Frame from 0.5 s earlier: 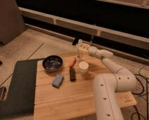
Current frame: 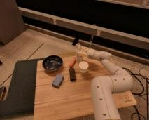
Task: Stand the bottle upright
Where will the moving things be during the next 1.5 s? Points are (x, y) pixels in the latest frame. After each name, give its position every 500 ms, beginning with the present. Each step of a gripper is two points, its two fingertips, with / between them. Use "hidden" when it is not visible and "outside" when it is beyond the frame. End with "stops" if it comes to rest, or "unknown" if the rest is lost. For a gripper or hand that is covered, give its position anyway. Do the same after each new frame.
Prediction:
robot's right gripper: (79, 50)/(79, 50) (78, 51)/(80, 48) (77, 53)/(81, 46) (77, 53)/(81, 47)

